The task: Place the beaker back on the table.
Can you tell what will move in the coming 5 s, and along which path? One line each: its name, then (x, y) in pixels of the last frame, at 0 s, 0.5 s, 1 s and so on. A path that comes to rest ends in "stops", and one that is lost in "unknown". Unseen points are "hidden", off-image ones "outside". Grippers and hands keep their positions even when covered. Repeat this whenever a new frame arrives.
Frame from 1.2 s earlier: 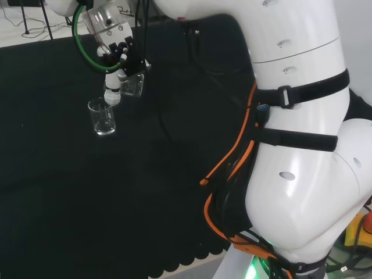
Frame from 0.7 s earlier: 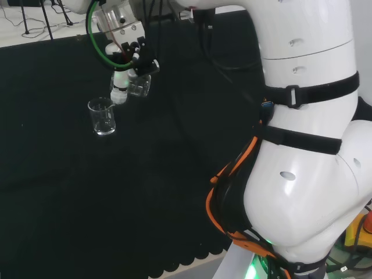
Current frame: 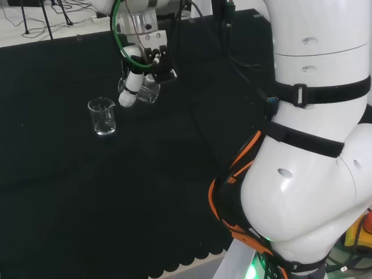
clear glass beaker: (139, 90) (140, 92) (142, 94) (145, 96) (144, 97) (145, 101) (147, 105) (148, 107) stops
robot's hand: (126, 96) (125, 98) (126, 98) (129, 101) (127, 99) (129, 105) (130, 108) (132, 108) (132, 113) (136, 108) (136, 101)

